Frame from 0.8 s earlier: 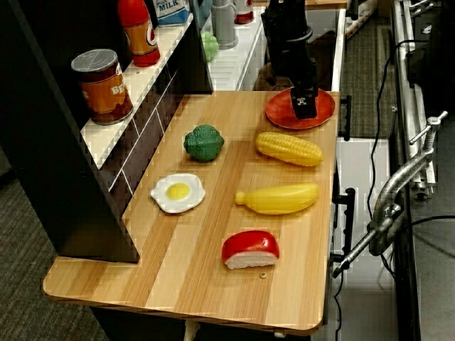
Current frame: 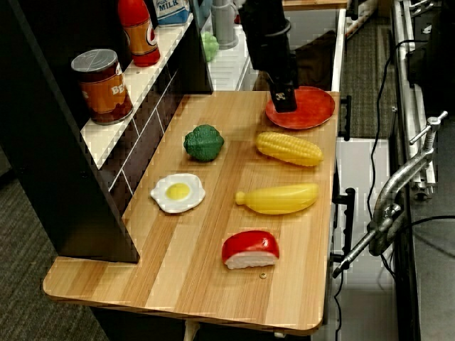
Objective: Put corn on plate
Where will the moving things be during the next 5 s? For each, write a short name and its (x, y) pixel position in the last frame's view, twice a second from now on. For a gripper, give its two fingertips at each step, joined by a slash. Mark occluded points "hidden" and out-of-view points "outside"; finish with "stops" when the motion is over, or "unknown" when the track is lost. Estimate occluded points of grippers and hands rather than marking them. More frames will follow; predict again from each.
yellow corn cob: (289, 148) (289, 148) (289, 148) (289, 148) (289, 148) (292, 151) (294, 150) (295, 135) (294, 70) (305, 78) (317, 87)
black robot gripper: (287, 111)/(289, 89) (274, 97)/(282, 72) (266, 98)/(279, 72) (266, 122)/(282, 96) (266, 146)/(285, 119) (271, 161)/(292, 134) (273, 165)/(292, 138) (275, 153)/(290, 126) (278, 90)/(288, 65) (289, 98)/(298, 73) (299, 107)/(307, 81)

